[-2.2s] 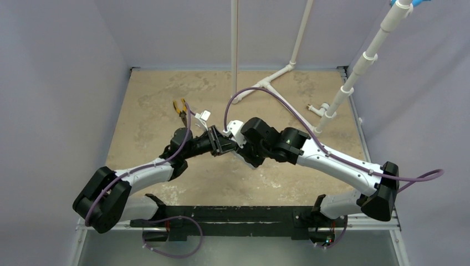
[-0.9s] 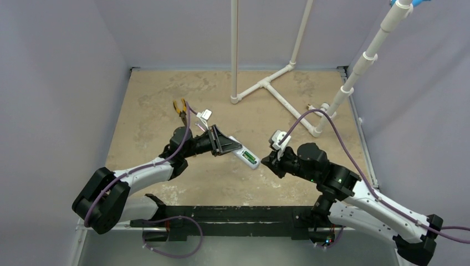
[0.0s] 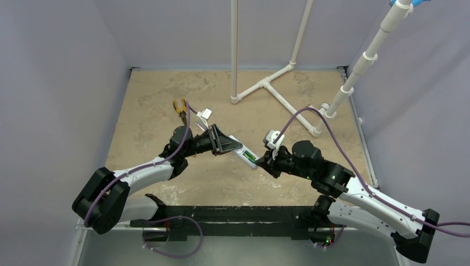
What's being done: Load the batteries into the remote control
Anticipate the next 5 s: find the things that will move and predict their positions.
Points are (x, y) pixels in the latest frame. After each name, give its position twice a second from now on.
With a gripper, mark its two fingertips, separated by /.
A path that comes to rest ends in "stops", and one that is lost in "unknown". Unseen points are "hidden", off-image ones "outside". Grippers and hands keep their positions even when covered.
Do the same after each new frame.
robot's right gripper: (255, 162)/(256, 161) (254, 161)/(255, 160) (253, 160)/(254, 159) (252, 160)/(253, 159) (255, 160)/(256, 158) (255, 161)/(255, 160) (254, 161)/(255, 160) (253, 161)/(254, 160) (252, 161)/(253, 159) (249, 158)/(250, 156) (250, 152)/(257, 144)

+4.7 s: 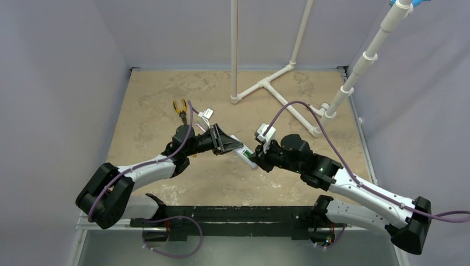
white remote control: (245, 151) (245, 151) (244, 145) (244, 142) (244, 141) (245, 140) (245, 140) (244, 140) (238, 143) (220, 140) (215, 139)
green battery: (250, 155) (250, 155) (250, 150) (249, 147) (250, 145) (251, 144) (250, 143) (249, 145) (244, 147) (227, 144) (222, 143)
robot's left gripper: (242, 145)/(243, 144) (242, 144)/(243, 143) (242, 138)/(242, 137) (240, 135)/(240, 135) (241, 133)/(242, 133) (243, 133)/(243, 132) (241, 132)/(242, 132) (241, 133)/(241, 132) (235, 138)/(236, 137) (212, 132)/(213, 131) (212, 134)/(213, 133)
robot's right gripper: (249, 157)/(251, 155) (253, 146)/(270, 135) (258, 142)/(274, 140) (257, 137)/(265, 137) (251, 144)/(257, 143) (250, 144)/(255, 143) (251, 143)/(255, 142) (250, 142)/(254, 141) (258, 127)/(270, 125) (256, 154)/(271, 151) (251, 164)/(263, 159)

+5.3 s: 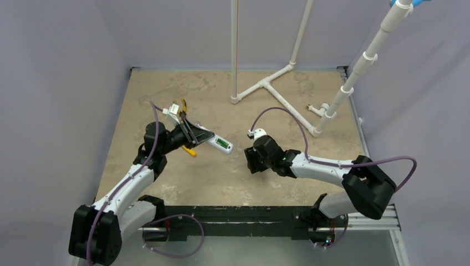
white remote control: (215, 139) (215, 139) (215, 139) (216, 140) (216, 140) (217, 140) (223, 143) (230, 146) (232, 147) stops
green battery: (222, 143) (222, 143) (222, 143) (222, 143) (223, 143) (224, 144) (230, 147) (236, 150) (238, 151) hidden hidden
small white battery cover: hidden hidden hidden hidden hidden (252, 150) (250, 150) (247, 149) (242, 149) (239, 150) (239, 151)
robot's left gripper: (212, 134)/(213, 133) (212, 134)/(213, 133) (212, 135)/(214, 133) (212, 135)/(214, 133) (212, 135)/(214, 133) (213, 134)/(214, 133) (221, 138)/(222, 137) (227, 140)/(228, 139) (230, 142)/(231, 140) stops
robot's right gripper: (249, 165)/(259, 161) (249, 167)/(256, 163) (251, 166)/(258, 163) (251, 166)/(259, 162) (253, 164)/(257, 161) (255, 154)/(260, 152) (258, 150)/(263, 146) (253, 156)/(256, 151) (246, 154)/(249, 149) stops

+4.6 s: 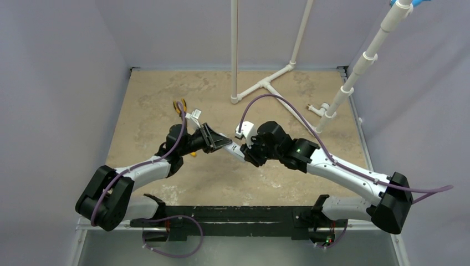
robot's right gripper: (245, 158)/(248, 152) (245, 157)/(248, 151) (244, 158)/(247, 152) (244, 157)/(247, 152) (243, 157)/(246, 151) (241, 157)/(245, 149) (239, 157)/(246, 145) (246, 137)/(260, 127) (254, 143)/(263, 144) (251, 143)/(256, 146) (247, 147)/(251, 149)

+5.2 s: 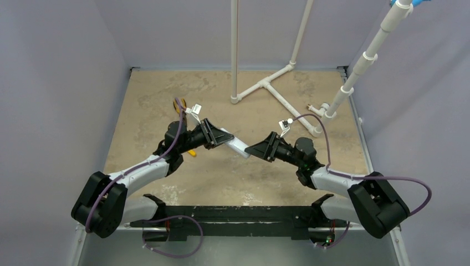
robot's right gripper: (245, 149)/(249, 151) (244, 148)/(246, 149) (243, 148)/(246, 149) (240, 143)/(241, 146) (235, 143)/(235, 145) stops

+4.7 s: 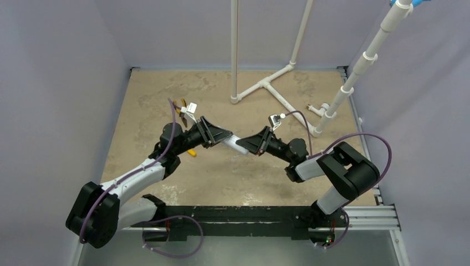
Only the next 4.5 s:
white remote control: (233, 141) (235, 139) (250, 138) (257, 145) (259, 153) (259, 157) (258, 159) hidden (258, 159) (258, 159)
robot's left gripper: (229, 134)/(232, 132) (224, 136)/(231, 131) (209, 135)/(219, 131) (205, 136)/(217, 132) (204, 137)/(216, 131) (204, 136)/(216, 131) (201, 137)/(214, 131) (190, 138)/(205, 133) (175, 138)/(193, 133) (170, 141)/(189, 135)
robot's right gripper: (236, 141)/(236, 142) (238, 140)/(238, 141) (246, 138)/(250, 136) (259, 149)/(263, 146) (257, 155)/(261, 152) (258, 163)/(263, 160) (254, 165)/(265, 159) (238, 159)/(253, 151) (269, 141)/(283, 142) (272, 141)/(287, 142)

